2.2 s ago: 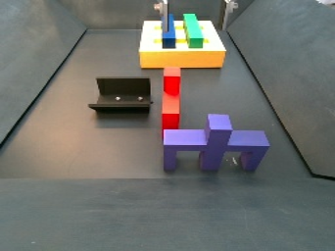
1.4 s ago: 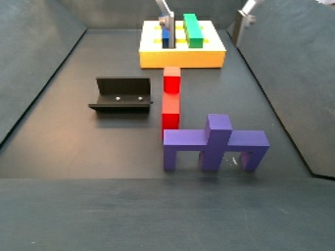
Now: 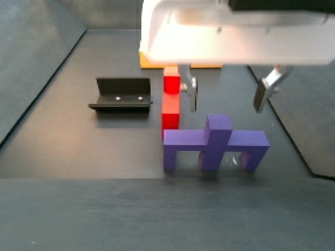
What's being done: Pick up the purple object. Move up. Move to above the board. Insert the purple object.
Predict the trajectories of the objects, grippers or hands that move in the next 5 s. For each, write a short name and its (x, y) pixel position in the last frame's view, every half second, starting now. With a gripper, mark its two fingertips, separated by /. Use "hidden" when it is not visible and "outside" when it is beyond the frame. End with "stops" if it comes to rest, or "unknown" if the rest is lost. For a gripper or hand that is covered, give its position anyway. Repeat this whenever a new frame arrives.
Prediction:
purple three-legged block: (215, 143) (219, 142) (223, 142) (229, 141) (231, 139) (228, 138) (230, 123) (247, 66) (249, 8) (227, 0) hidden
gripper: (193, 105)/(253, 106) (195, 123)/(252, 124) (196, 133)/(251, 132) (214, 131)/(238, 130) (213, 126)/(238, 126) (214, 127)/(239, 127) (215, 112)/(241, 112) (234, 42)/(269, 42) outside outside outside

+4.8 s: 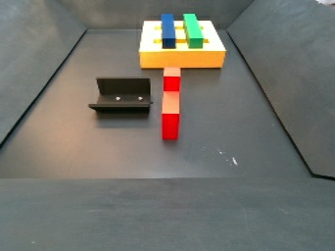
purple three-legged block: hidden hidden hidden hidden hidden (178, 0) (180, 0) (180, 3) (180, 7) (179, 11) (179, 12)
gripper: outside outside outside outside outside outside outside outside outside outside (172, 0)/(184, 0)

